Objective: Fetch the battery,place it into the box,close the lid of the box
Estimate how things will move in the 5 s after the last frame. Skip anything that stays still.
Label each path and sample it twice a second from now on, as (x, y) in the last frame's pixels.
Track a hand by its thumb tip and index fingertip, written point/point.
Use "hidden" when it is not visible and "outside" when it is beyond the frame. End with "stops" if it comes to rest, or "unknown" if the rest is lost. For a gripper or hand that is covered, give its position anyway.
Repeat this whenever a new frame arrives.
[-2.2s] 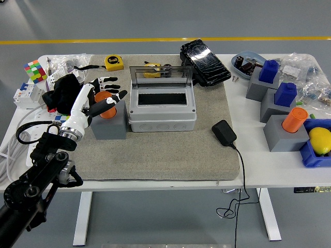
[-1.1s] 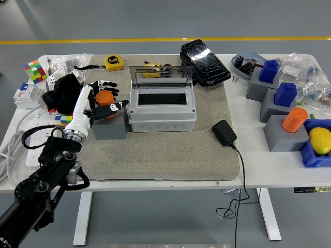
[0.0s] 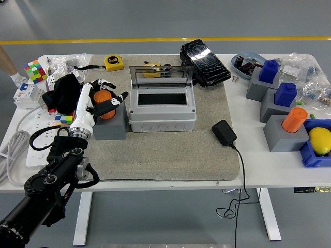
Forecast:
orange cylindrical battery: (104, 104) (106, 102) (122, 94) (154, 87) (168, 94) (162, 94) (157, 95) (148, 95) (144, 95) (145, 96) (151, 97)
white and black robot hand: (127, 93)/(115, 87) (127, 86)/(116, 91) (147, 84)/(135, 85) (182, 89)/(171, 76) (192, 107)/(188, 87) (183, 111)/(183, 88) (181, 110)/(185, 87) (185, 111)/(193, 84) (191, 111)/(197, 79) (172, 110)/(173, 79) (151, 112)/(148, 82)
human hand on the left: outside outside outside outside (29, 37)/(23, 47) (55, 42)/(50, 51) (73, 46)/(67, 53) (83, 49)/(75, 54) (83, 50)/(76, 54) (80, 50)/(72, 54) (80, 50)/(72, 54)
human hand on the right: outside outside outside (74, 8)/(79, 8) (122, 19)/(127, 18) (133, 45)/(141, 50) (144, 64)/(150, 71) (146, 66)/(151, 75) (145, 67)/(151, 76) stops

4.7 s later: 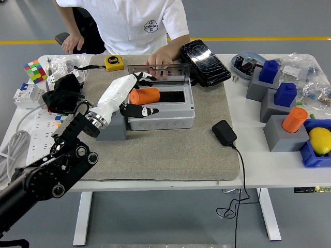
orange cylindrical battery: (145, 96) (155, 97) (161, 97) (162, 97) stops
transparent box lid: (159, 74) (159, 74) (159, 74) (159, 74) (159, 74) (160, 77) (162, 85) (162, 94) stops
white and black robot hand: (158, 111)/(156, 79) (147, 114)/(142, 84) (147, 103)/(146, 72) (168, 79)/(162, 49) (175, 84)/(168, 56) (173, 96)/(168, 68) (176, 109)/(171, 80) (173, 107)/(167, 79) (150, 85)/(139, 60) (121, 81)/(111, 65) (106, 78)/(94, 65)
human hand on the left: (79, 50)/(71, 54) (80, 50)/(72, 54) (80, 51)/(72, 54) (80, 51)/(72, 54) (80, 51)/(72, 54) (80, 51)/(72, 54) (69, 47)/(63, 53) (53, 36)/(46, 41) (36, 26)/(29, 30) outside outside
human hand on the right: (145, 67)/(152, 78) (146, 67)/(152, 78) (145, 67)/(152, 78) (145, 67)/(152, 78) (146, 67)/(152, 78) (150, 67)/(157, 78) (145, 72)/(152, 75) (132, 63)/(138, 63) (78, 11)/(84, 7) outside outside

